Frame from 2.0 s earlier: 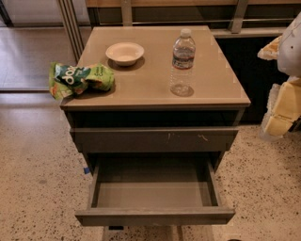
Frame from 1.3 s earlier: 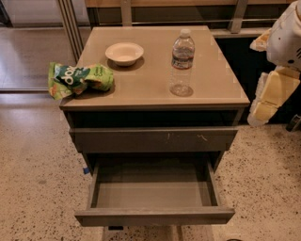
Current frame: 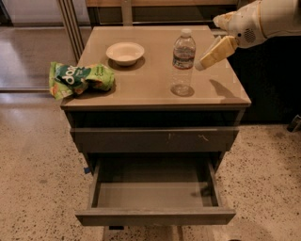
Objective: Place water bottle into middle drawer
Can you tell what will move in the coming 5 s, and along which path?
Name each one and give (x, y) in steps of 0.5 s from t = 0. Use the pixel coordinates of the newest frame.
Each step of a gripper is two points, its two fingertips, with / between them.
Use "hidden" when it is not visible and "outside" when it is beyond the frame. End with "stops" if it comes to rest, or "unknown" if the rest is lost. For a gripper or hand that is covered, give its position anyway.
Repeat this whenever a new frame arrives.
clear plastic water bottle: (183, 64) (183, 64) (183, 64) (183, 64) (184, 64) (184, 64) (184, 66) (185, 66) (183, 68) (182, 77) (185, 98)
white robot gripper with yellow fingers: (198, 67)/(214, 20) (189, 67)/(204, 21) (180, 67)/(194, 23) (174, 65)/(186, 26) (173, 60)/(181, 33) (172, 57)/(177, 39) (172, 58)/(177, 40) (172, 59)/(175, 40) (172, 61)/(172, 41) (171, 70)/(171, 50) (173, 93)/(174, 73)

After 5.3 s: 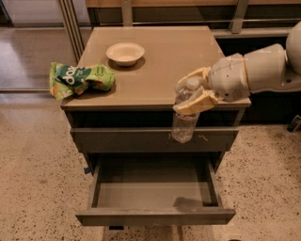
clear plastic water bottle: (187, 112) (185, 159) (185, 176) (185, 178) (182, 184) (184, 184) (184, 185) (184, 185) (183, 183) stops
white robot gripper with yellow fingers: (174, 109)/(176, 89) (173, 157)/(174, 139) (173, 175)/(174, 158) (174, 178)/(175, 162) (174, 186)/(174, 169) (175, 186)/(175, 170) (176, 185)/(177, 169) (175, 182)/(176, 167) (173, 180)/(174, 166) stops

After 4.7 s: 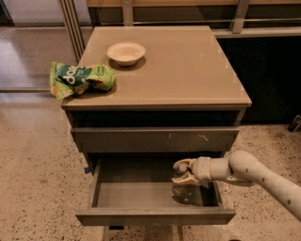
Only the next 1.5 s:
white robot gripper with yellow fingers: (173, 180)/(174, 167) (172, 179)/(174, 166) (173, 181)/(176, 161) (174, 184)/(177, 157)

